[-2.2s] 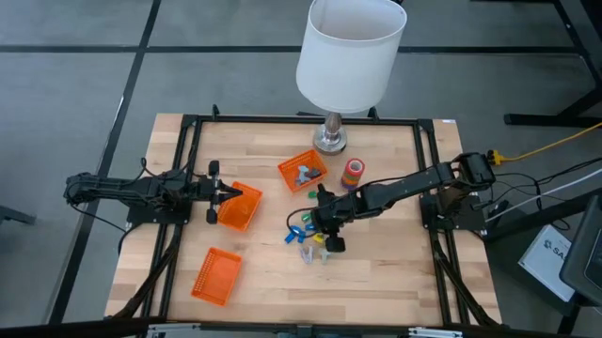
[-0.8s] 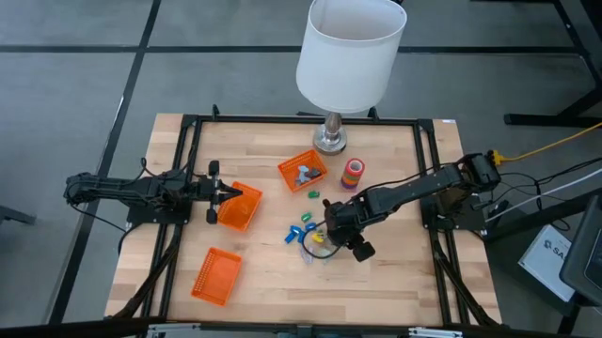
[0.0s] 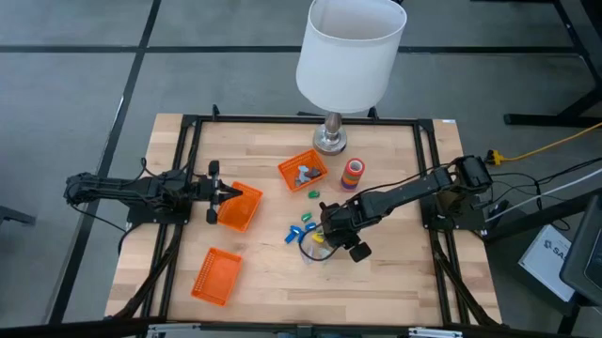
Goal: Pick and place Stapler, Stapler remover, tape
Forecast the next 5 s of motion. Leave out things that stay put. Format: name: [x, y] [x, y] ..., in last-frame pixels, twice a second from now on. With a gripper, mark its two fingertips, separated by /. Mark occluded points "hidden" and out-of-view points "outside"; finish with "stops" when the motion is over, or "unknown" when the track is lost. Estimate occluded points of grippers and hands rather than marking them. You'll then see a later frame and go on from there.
silver and black staple remover: [328, 243] [328, 243] [328, 243] hidden hidden hidden hidden [303, 191] [297, 180] stops
robot's right gripper: [340, 245]/[336, 239] [338, 244]/[335, 239] [335, 239]/[335, 238] [330, 233]/[330, 232] [323, 229]/[323, 229] [312, 225]/[312, 225] [306, 211]/[306, 211] [303, 190]/[303, 190] [292, 176]/[292, 176] [296, 172]/[296, 172] [296, 174]/[297, 170]

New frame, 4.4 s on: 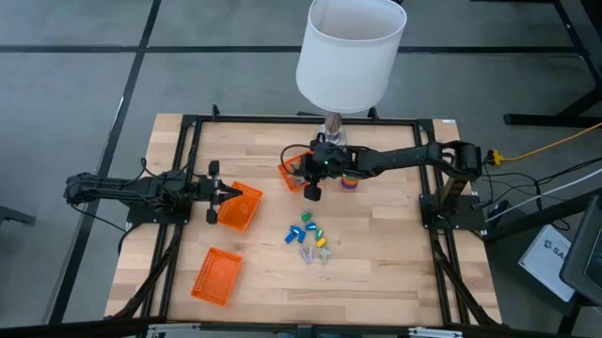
robot's right gripper: [295, 172]/[295, 172] [296, 173]/[297, 171] [296, 176]/[297, 170] [295, 177]/[297, 171] [296, 177]/[297, 172] [298, 209]/[298, 205] [318, 234]/[317, 231] [331, 249]/[331, 245] [329, 253]/[330, 247] [328, 255]/[330, 249] [327, 252]/[328, 252]

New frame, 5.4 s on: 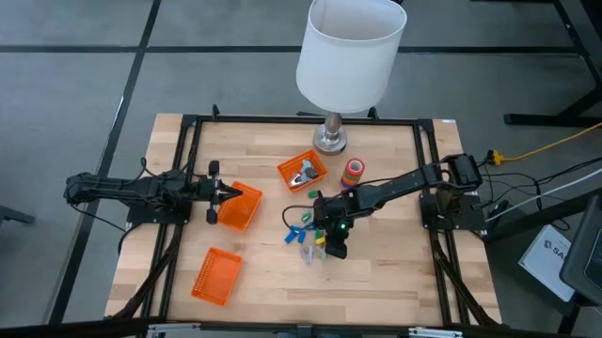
pale green staple remover: [323, 253] [311, 241] [304, 222] [302, 203] [301, 193] [299, 183] [297, 176] [298, 176] hidden hidden [298, 176]
robot's right gripper: [326, 250]/[327, 250] [315, 242]/[315, 242] [307, 222]/[307, 222] [308, 204]/[308, 204] [311, 189]/[311, 189] [300, 179]/[300, 179] [302, 177]/[302, 175] [302, 166]/[304, 159] [310, 187]/[311, 179] [307, 204]/[307, 196] [307, 220]/[307, 211]

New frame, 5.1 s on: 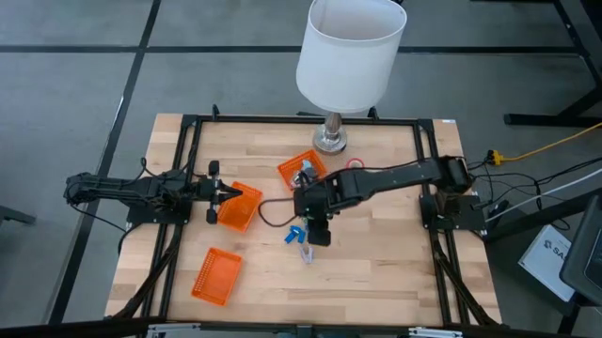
lavender staple remover: [307, 254] [307, 254] [307, 254] [307, 254] [307, 254] [307, 254] [307, 254] [307, 254] [307, 254] [307, 254] [299, 240]
robot's right gripper: [310, 225]/[310, 216] [314, 238]/[314, 228] [333, 242]/[331, 233] [341, 234]/[340, 225] [343, 231]/[345, 223] [336, 248]/[331, 241] [320, 252]/[314, 246] [316, 253]/[309, 248] [316, 258]/[309, 252] [312, 256]/[311, 255] [305, 245]/[305, 245]

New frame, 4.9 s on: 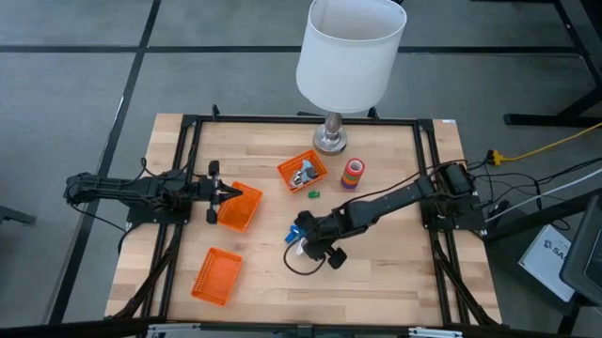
lavender staple remover: [301, 247] [290, 214] [290, 171] [296, 172] stops
robot's right gripper: [307, 249]/[306, 248] [295, 216]/[295, 216] [293, 175]/[293, 174] [298, 165]/[299, 164] [298, 167]/[301, 161] [300, 189]/[303, 182] [301, 214]/[303, 207] [301, 214]/[304, 207] [314, 214]/[318, 207] [319, 209]/[323, 203] [316, 202]/[321, 196]

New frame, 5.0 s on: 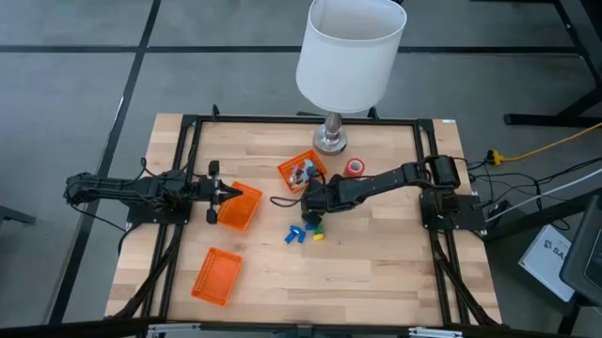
silver and black staple remover: [297, 181] [291, 172] [287, 167] stops
pale green staple remover: [298, 176] [291, 168] [288, 163] stops
lavender staple remover: [296, 173] [290, 165] [285, 160] stops
orange plastic basket: [302, 171] [296, 162] [292, 157] stops
robot's right gripper: [316, 202]/[321, 196] [303, 184]/[306, 178] [298, 163]/[301, 156] [292, 169]/[293, 161] [299, 178]/[299, 170] [313, 194]/[312, 187] [345, 199]/[343, 191] [375, 213]/[371, 205] [386, 218]/[381, 210] stops

